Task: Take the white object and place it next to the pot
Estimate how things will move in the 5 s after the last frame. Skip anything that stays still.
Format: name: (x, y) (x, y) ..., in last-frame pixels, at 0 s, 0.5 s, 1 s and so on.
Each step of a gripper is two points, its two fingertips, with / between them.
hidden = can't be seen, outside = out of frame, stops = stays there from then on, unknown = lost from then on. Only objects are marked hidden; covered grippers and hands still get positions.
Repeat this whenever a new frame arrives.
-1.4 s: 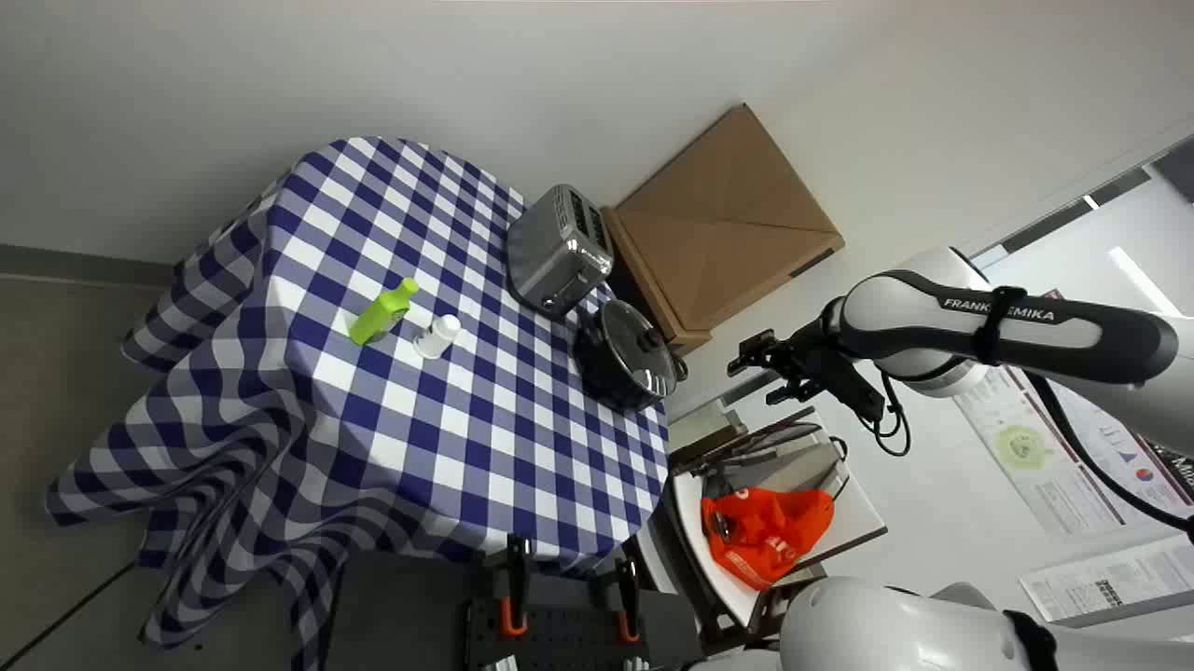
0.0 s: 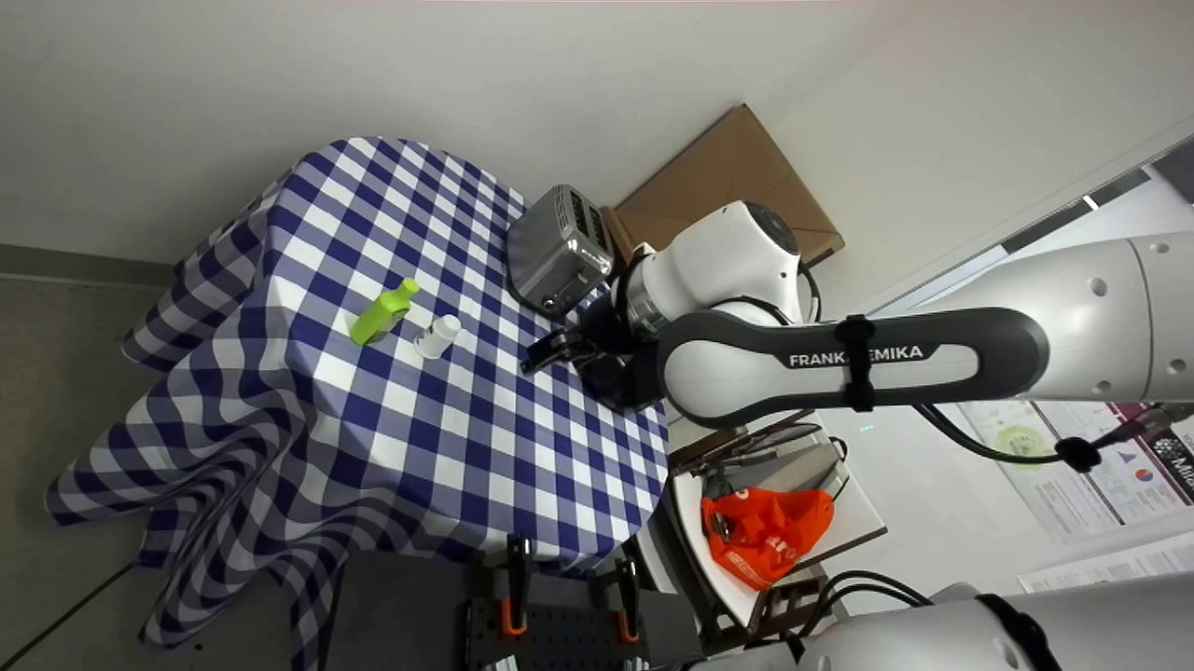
small white bottle: (437, 337) (437, 337) (437, 337) (437, 337) (437, 337) (437, 337) (425, 330) (529, 286) (644, 344) (718, 400) (704, 432)
gripper: (570, 358)/(524, 366) (542, 354)/(498, 365) (510, 342)/(467, 352) (491, 323)/(447, 332) (486, 320)/(442, 330) (454, 326)/(430, 332) (444, 320)/(423, 323) (546, 282)/(529, 276) (670, 325)/(657, 314) (747, 415)/(734, 403) (716, 436)/(702, 424)

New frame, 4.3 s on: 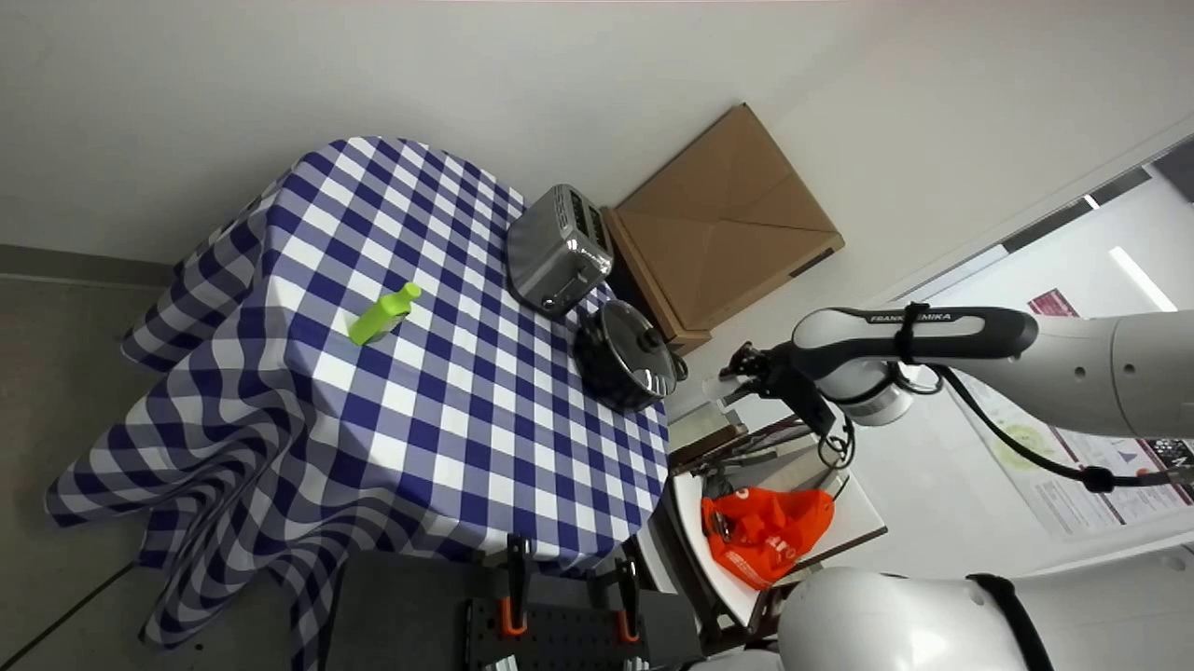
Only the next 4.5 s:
small white bottle: (722, 388) (711, 423) (677, 440) (657, 457) (644, 458) stops
gripper: (734, 388)/(721, 376) (732, 436)/(718, 424) (690, 442)/(676, 431) (670, 463)/(655, 453) (656, 461)/(641, 452) (653, 454)/(628, 440) (660, 443)/(625, 422) (650, 410)/(615, 389) (662, 370)/(627, 340) unknown

